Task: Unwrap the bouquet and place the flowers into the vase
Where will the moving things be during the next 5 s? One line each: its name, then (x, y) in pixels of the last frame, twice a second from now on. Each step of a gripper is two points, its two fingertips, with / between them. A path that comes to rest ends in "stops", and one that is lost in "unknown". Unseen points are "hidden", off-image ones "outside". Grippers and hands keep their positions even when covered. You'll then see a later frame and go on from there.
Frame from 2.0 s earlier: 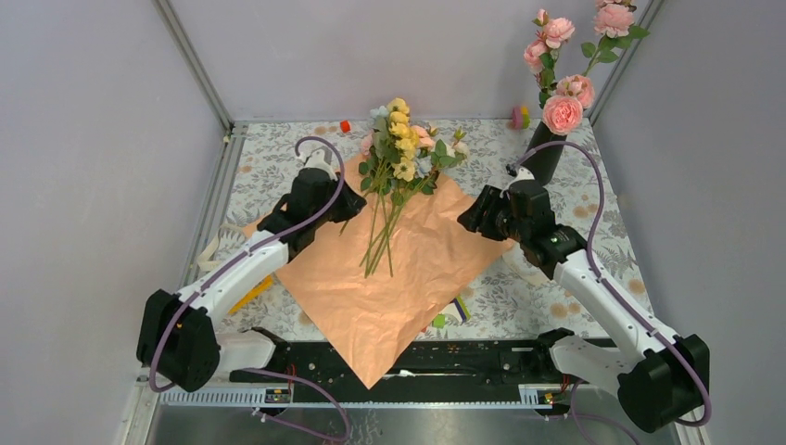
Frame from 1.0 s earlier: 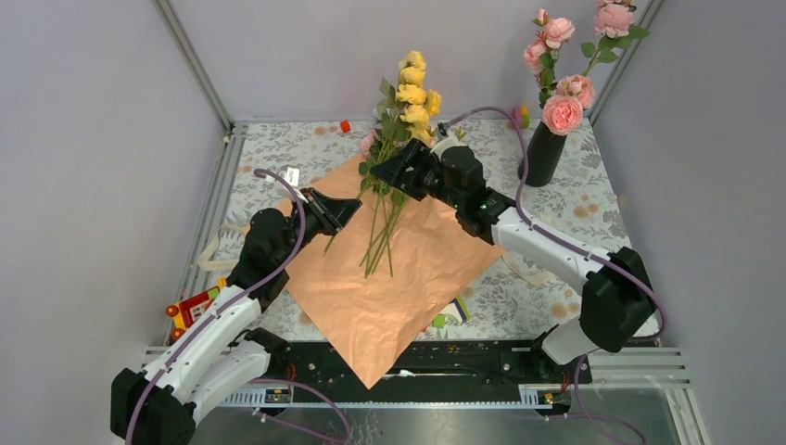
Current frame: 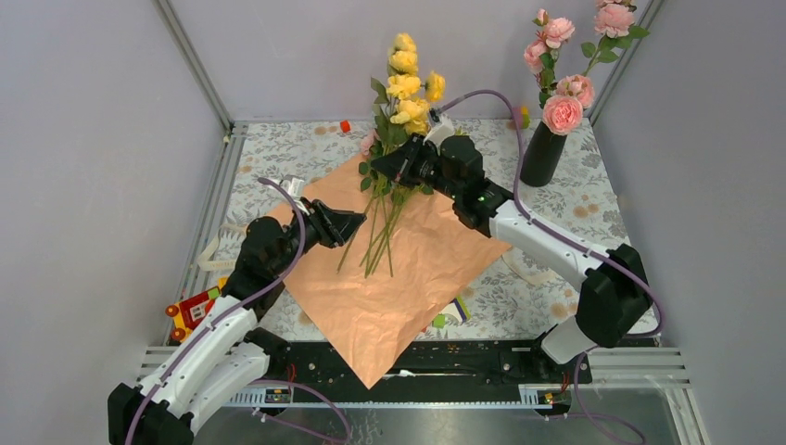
yellow flower stem: (395, 114) (471, 76) (618, 55) (676, 45) (657, 30) (641, 33) (628, 37) (613, 46) (596, 59) stops
robot's left gripper: (355, 212)/(364, 214) (301, 196)/(332, 191) (247, 202)/(282, 190) (228, 206)/(266, 193) (221, 208)/(260, 194) (221, 207)/(260, 194) (221, 207)/(260, 194) (222, 207)/(260, 193) (223, 206)/(262, 193) stops
robot's right gripper: (373, 162)/(373, 162) (440, 124)/(440, 124) (594, 92)/(594, 92) (639, 82)/(639, 82) (638, 41)/(638, 41) (626, 43)/(626, 43) (606, 59)/(606, 59) (587, 84)/(587, 84) (569, 100)/(582, 101) (565, 101)/(592, 104) (557, 119)/(594, 126)

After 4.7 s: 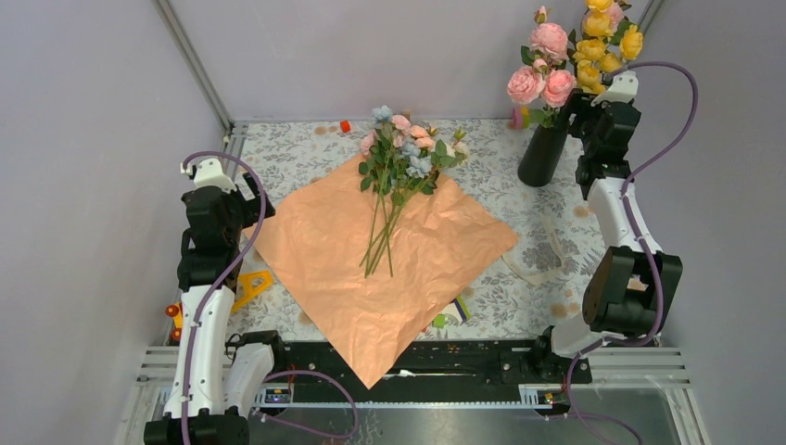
pink rose stem: (388, 173) (388, 173) (388, 173) (388, 173) (388, 173) (388, 173) (388, 173) (386, 169) (382, 148) (378, 127) (385, 116)
robot's left gripper: (225, 205)/(264, 193) (232, 205)/(270, 194) (301, 207)/(332, 200) (353, 233)/(378, 227) (367, 223)/(381, 220) (370, 220)/(378, 219) (373, 221)/(377, 220) (376, 221)/(376, 221) (368, 200)/(369, 200) (359, 194)/(360, 194) (378, 207)/(378, 207)
robot's right gripper: (562, 105)/(593, 110) (558, 127)/(595, 134) (524, 176)/(551, 185) (459, 219)/(481, 225) (455, 221)/(476, 226) (454, 221)/(475, 226) (453, 222)/(474, 228) (454, 222)/(474, 228) (454, 222)/(475, 227) (449, 210)/(469, 214) (416, 174)/(429, 173)

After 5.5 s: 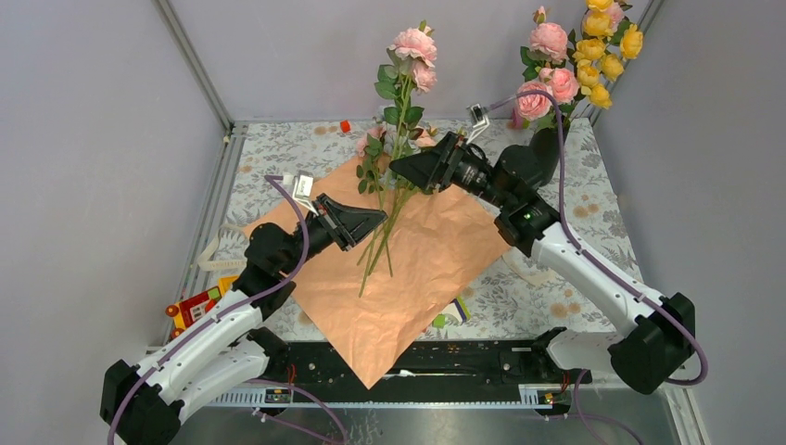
pink rose stem: (403, 116) (408, 118) (405, 117) (425, 112) (516, 102) (600, 70) (630, 33) (635, 15) (626, 24) (610, 42) (598, 54)
robot's left gripper: (386, 212)/(386, 213) (388, 216)/(388, 216) (389, 219)/(390, 219) (377, 211)/(398, 222) (314, 191)/(344, 191) (270, 194)/(305, 189) (257, 195)/(294, 189) stops
robot's right gripper: (391, 162)/(403, 161) (387, 138)/(398, 137) (393, 141)/(393, 141) (405, 143)/(405, 143) (499, 141)/(499, 141) (593, 112)/(593, 112) (621, 44)/(621, 44) (639, 2)/(639, 2) (619, 23)/(619, 23) (600, 56)/(600, 56) (584, 77)/(584, 77)

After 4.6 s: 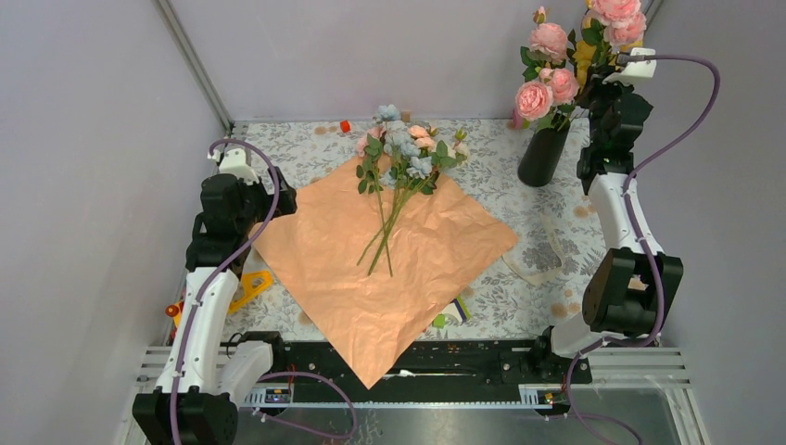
pink rose stem: (604, 48) (596, 56) (591, 67) (586, 77) (586, 75) (593, 84) (598, 90) stops
robot's left gripper: (257, 197)/(293, 190) (257, 197)/(293, 190) (260, 198)/(296, 190) (262, 197)/(297, 189) (263, 197)/(298, 189) (262, 197)/(297, 189) (270, 198)/(303, 190) (326, 216)/(356, 210) (365, 213)/(382, 207) (380, 215)/(387, 212) (381, 215)/(385, 213)
robot's right gripper: (593, 67)/(593, 67) (580, 84)/(580, 84) (570, 97)/(570, 97) (566, 100)/(571, 101) (555, 114)/(569, 115) (549, 126)/(578, 128) (549, 147)/(582, 152) (505, 185)/(526, 193) (480, 213)/(497, 220) stops

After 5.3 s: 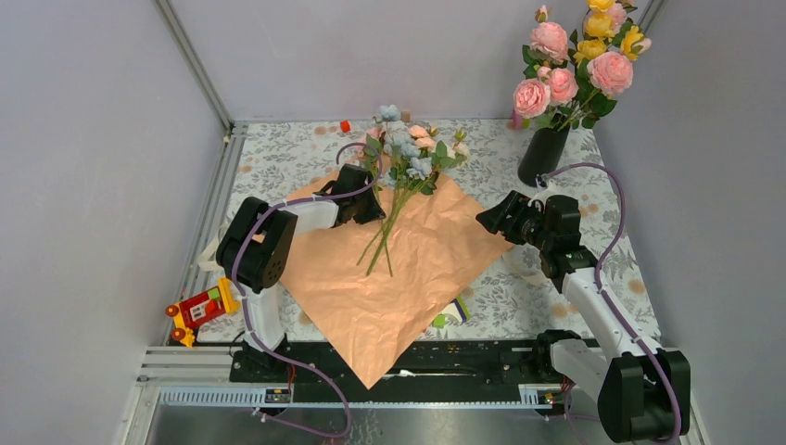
pink rose stem with bud: (376, 182) (368, 175) (361, 169) (354, 157) (371, 136) (406, 126) (419, 130) (437, 128) (466, 112) (517, 83) (593, 50)
robot's left gripper: (383, 215)/(383, 214) (376, 209)/(377, 209) (368, 208)/(368, 208) (351, 208)/(352, 208) (378, 207)/(378, 207) (404, 215)/(405, 215) (412, 223)/(412, 224) (414, 222)/(414, 222) (404, 206)/(420, 215) (318, 183)/(349, 186) (261, 189)/(297, 181)
robot's right gripper: (477, 216)/(494, 222) (477, 215)/(494, 222) (478, 215)/(495, 221) (476, 215)/(494, 222) (448, 208)/(461, 206) (411, 199)/(419, 192) (400, 180)/(406, 176) (402, 178)/(402, 178) (411, 183)/(411, 183) (493, 144)/(493, 144) (572, 90)/(572, 90)

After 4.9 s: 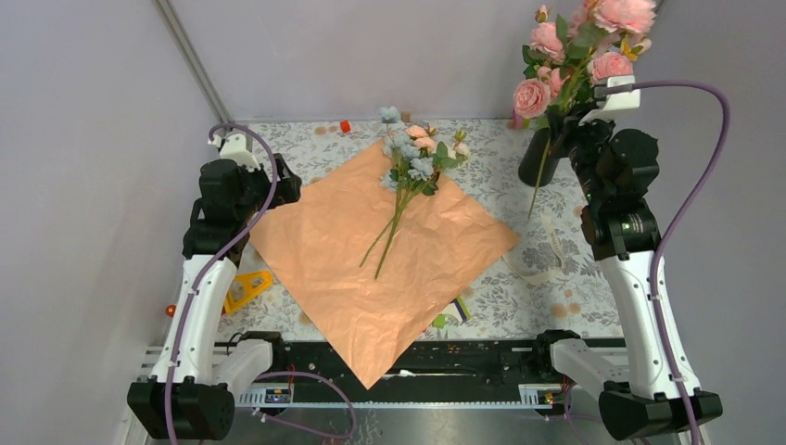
pink rose stem with bud: (586, 59) (609, 30) (611, 22) (617, 29) (610, 40) (603, 48) (597, 56) (591, 64) (584, 72) (578, 79) (573, 85)
robot's right gripper: (553, 110)/(553, 110) (587, 58)/(587, 58) (594, 34)/(594, 34) (592, 42)/(592, 42) (583, 56)/(583, 56) (575, 75)/(575, 75) (568, 87)/(568, 87) (562, 100)/(562, 100) (559, 106)/(559, 106) (556, 113)/(560, 114) (548, 126)/(561, 126)

